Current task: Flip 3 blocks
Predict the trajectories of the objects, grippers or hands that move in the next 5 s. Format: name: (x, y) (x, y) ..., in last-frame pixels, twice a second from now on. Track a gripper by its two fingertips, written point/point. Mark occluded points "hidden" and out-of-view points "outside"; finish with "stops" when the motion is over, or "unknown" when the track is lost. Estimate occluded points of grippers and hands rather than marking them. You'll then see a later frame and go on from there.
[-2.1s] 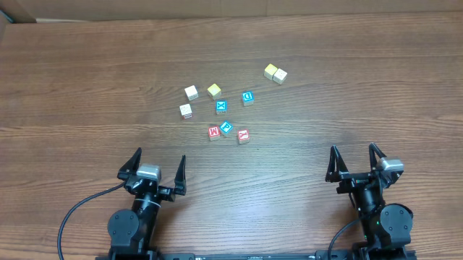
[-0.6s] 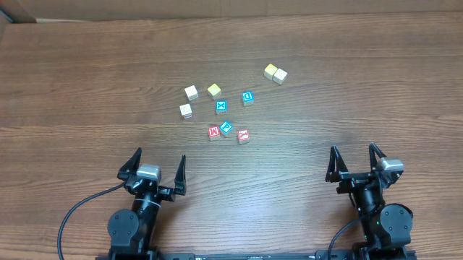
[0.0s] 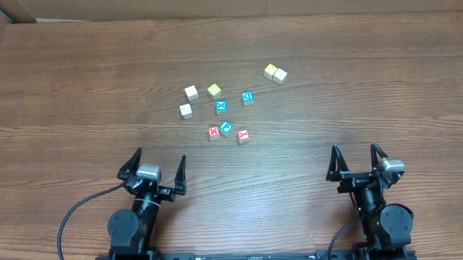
robot's left gripper: (145, 149)/(182, 156) (145, 149)/(182, 156) (145, 149)/(182, 156) (145, 149)/(182, 156) (146, 149)/(183, 156) (167, 160)/(197, 166) (161, 141)/(194, 135) (157, 137)/(191, 129) (156, 140)/(190, 131) (155, 147)/(190, 138) (173, 152)/(198, 150)
robot's right gripper: (335, 147)/(371, 145) (329, 150)/(365, 145) (324, 143)/(362, 131) (305, 124)/(336, 123) (296, 134)/(325, 142) (297, 137)/(325, 141) (296, 133)/(324, 136) (297, 127)/(326, 128) (280, 129)/(309, 124) (247, 134)/(277, 123) (236, 138)/(263, 128)

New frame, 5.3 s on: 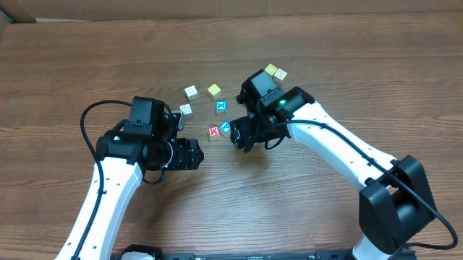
robot's left gripper: (177, 157)/(202, 156) (177, 155)/(203, 153) (177, 152)/(203, 151) (177, 151)/(203, 150) (177, 151)/(203, 150) (177, 150)/(203, 149) (177, 149)/(204, 148) (177, 149)/(204, 148) (177, 149)/(204, 148) (177, 149)/(204, 148) (180, 143)/(202, 142)
robot's right gripper: (235, 138)/(259, 132) (240, 138)/(260, 136) (243, 139)/(255, 138) (251, 142)/(259, 141) (251, 163)/(259, 162) (256, 189)/(264, 190) (253, 195)/(262, 195) (251, 193)/(264, 193) (252, 185)/(272, 183) (219, 145)/(252, 144) (262, 118)/(293, 126)

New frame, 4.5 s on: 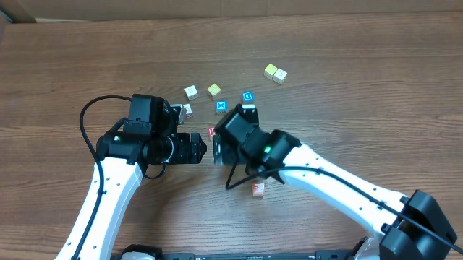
red M letter block: (214, 133) (214, 133) (214, 133) hidden (216, 134) (219, 134) (219, 137) (214, 140) (208, 143) stops
robot's left gripper: (177, 149)/(204, 148) (180, 143)/(202, 142) (200, 139)/(219, 133) (212, 134)/(229, 127) (207, 139)/(226, 130) (206, 139)/(223, 128) (217, 139)/(227, 132) (208, 146)/(219, 138) (196, 148)/(213, 136) (194, 148)/(209, 138) (206, 153)/(219, 141)
robot's right gripper: (219, 145)/(252, 144) (262, 118)/(293, 126) (272, 123)/(303, 129) (276, 119)/(309, 125) (277, 128)/(310, 133) stops

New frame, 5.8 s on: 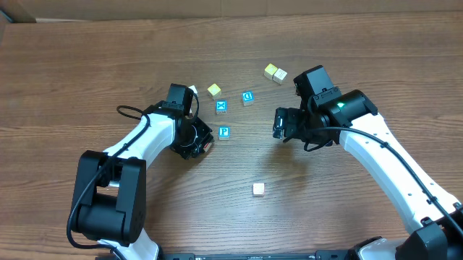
red M letter block: (207, 145) (207, 145) hidden hidden hidden hidden hidden hidden hidden hidden (239, 191)
robot's left gripper: (206, 149)/(211, 143) (208, 147)/(210, 145) (201, 159)/(204, 158) (226, 182)/(228, 182) (238, 198)/(240, 197) (241, 194)/(243, 193) (241, 195)/(243, 195) (234, 200)/(248, 197) (234, 200)/(248, 197) (230, 194)/(243, 191) (218, 200)/(218, 200)

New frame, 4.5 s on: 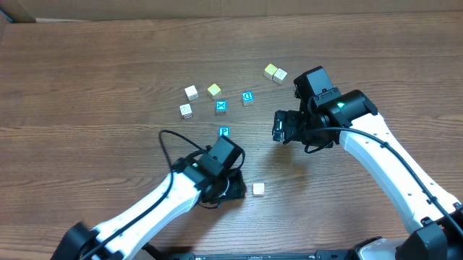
robot's left gripper: (230, 194)/(243, 191) (218, 200)/(218, 200) (228, 195)/(228, 195) (234, 194)/(234, 194) (237, 193)/(237, 193) (239, 191)/(239, 191) (239, 192)/(239, 192) (214, 155)/(246, 153) (214, 138)/(240, 136) (225, 137)/(240, 136) (232, 136)/(234, 136)

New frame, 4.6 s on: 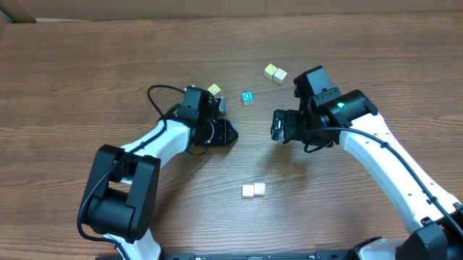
blue P letter block: (229, 130) (229, 129) (219, 136) (211, 142) hidden hidden hidden hidden hidden hidden hidden
robot's left gripper: (227, 137)/(237, 136) (231, 137)/(233, 137) (214, 135)/(216, 135) (215, 145)/(216, 145) (213, 181)/(215, 181) (228, 201)/(229, 201) (231, 194)/(233, 194) (231, 196)/(233, 195) (231, 198)/(233, 198) (230, 200)/(237, 199) (229, 199)/(239, 198)

